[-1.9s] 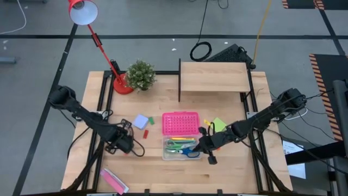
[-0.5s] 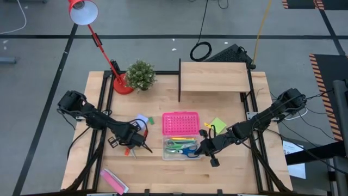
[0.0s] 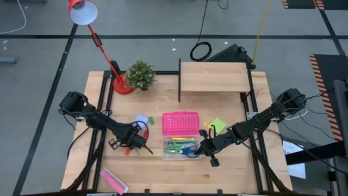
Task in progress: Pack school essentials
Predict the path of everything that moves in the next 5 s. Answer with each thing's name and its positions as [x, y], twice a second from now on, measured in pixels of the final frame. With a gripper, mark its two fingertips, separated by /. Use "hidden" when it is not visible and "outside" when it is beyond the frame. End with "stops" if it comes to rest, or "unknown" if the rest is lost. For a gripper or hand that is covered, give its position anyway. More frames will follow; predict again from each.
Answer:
red-handled scissors: [132, 146] hidden [140, 138] [165, 138] [176, 143] [177, 151] [177, 152] [180, 154] stops
robot's left gripper: [126, 135]/[124, 137] [127, 134]/[124, 137] [139, 132]/[137, 135] [164, 132]/[164, 135] [172, 141]/[172, 145] [175, 146]/[176, 150] [173, 147]/[174, 150] [171, 146]/[172, 152] [164, 136]/[165, 141] [148, 131]/[153, 137] [139, 131]/[146, 136]
robot's right gripper: [194, 154]/[194, 154] [194, 154]/[194, 154] [191, 149]/[191, 149] [188, 143]/[188, 140] [203, 141]/[203, 136] [206, 145]/[206, 140] [207, 145]/[207, 140] [207, 146]/[207, 141] [205, 148]/[205, 144] [204, 147]/[204, 143] [202, 140]/[202, 135]

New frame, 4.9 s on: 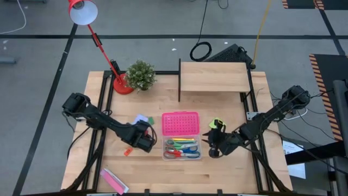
red eraser: [146, 134] hidden hidden hidden hidden [170, 142] [180, 148] stops
robot's left gripper: [140, 131]/[147, 136] [143, 133]/[150, 137] [143, 132]/[150, 136] [145, 132]/[148, 134] [150, 136]/[152, 137] [169, 142]/[170, 144] [179, 148]/[180, 151] [179, 147]/[179, 150] [179, 144]/[180, 150] stops
robot's right gripper: [202, 140]/[203, 136] [203, 143]/[203, 139] [208, 156]/[208, 152] [209, 158]/[210, 153] [210, 159]/[210, 155] [210, 158]/[211, 154] [216, 154]/[217, 150] [216, 155]/[218, 149] [216, 154]/[219, 149] [216, 152]/[218, 146] [215, 149]/[217, 144]

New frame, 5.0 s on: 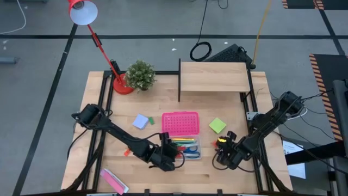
orange eraser: [216, 145] [216, 146] [213, 149] [202, 148] [198, 149] [196, 151] stops
robot's left gripper: [178, 144]/[179, 153] [173, 146]/[175, 154] [158, 143]/[161, 150] [156, 144]/[159, 152] [155, 146]/[159, 153] [146, 141]/[149, 149] [137, 144]/[139, 152] [124, 148]/[130, 153] [125, 150]/[130, 154] [126, 150]/[129, 154] [128, 150]/[130, 153]
robot's right gripper: [215, 149]/[217, 144] [217, 147]/[218, 145] [214, 153]/[215, 150] [201, 150]/[201, 148] [194, 154]/[194, 151] [194, 157]/[194, 149] [198, 161]/[197, 153] stops

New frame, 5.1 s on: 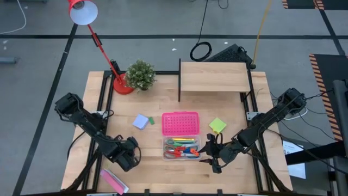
orange eraser: hidden [156, 148] [175, 139] [179, 143] stops
robot's left gripper: [130, 150]/[132, 153] [157, 147]/[158, 150] [175, 138]/[175, 142] [179, 141]/[179, 145] [178, 138]/[179, 145] [163, 122]/[165, 131] [152, 112]/[153, 120] [149, 112]/[153, 119] [148, 115]/[154, 120] [150, 118]/[156, 123] [150, 118]/[156, 124]
robot's right gripper: [199, 161]/[198, 153] [201, 163]/[200, 155] [203, 162]/[202, 154] [204, 159]/[204, 151] [204, 159]/[203, 151] [204, 159]/[204, 151] [205, 160]/[205, 152] [207, 155]/[207, 148] stops

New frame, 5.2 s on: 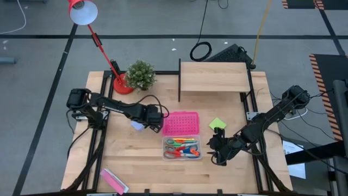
green eraser: hidden hidden hidden hidden hidden hidden hidden hidden [174, 132] [184, 140] [186, 142]
robot's left gripper: [148, 118]/[154, 123] [149, 121]/[152, 123] [150, 123]/[155, 126] [152, 119]/[157, 125] [156, 118]/[156, 125] [156, 121]/[156, 125] [156, 121]/[156, 124] [149, 121]/[150, 124] [173, 134]/[173, 137] [188, 139]/[188, 143] [188, 142]/[188, 146]
robot's right gripper: [207, 153]/[206, 145] [207, 153]/[206, 145] [207, 153]/[206, 145] [207, 153]/[206, 145] [206, 152]/[206, 144] [206, 152]/[206, 144] [206, 152]/[206, 144] [206, 152]/[206, 144] [209, 153]/[209, 145] [213, 148]/[214, 140] [215, 145]/[215, 138]

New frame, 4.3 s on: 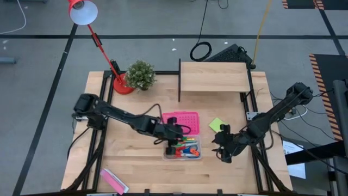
green eraser: [184, 139] [185, 141] [187, 143] stops
lavender sticky note pad: hidden hidden hidden [138, 123] [138, 123] [138, 123] [138, 123] [139, 123] [140, 125] [151, 134] [164, 142]
robot's left gripper: [183, 137]/[183, 140] [189, 143]/[189, 146] [187, 140]/[187, 148] [163, 129]/[165, 137] [141, 125]/[143, 133] [139, 124]/[139, 132] [137, 124]/[137, 131] [136, 125]/[137, 129] [137, 127]/[137, 127] [147, 132]/[147, 132] [162, 140]/[162, 140]
robot's right gripper: [212, 150]/[212, 143] [215, 146]/[215, 138] [214, 143]/[214, 136] stops

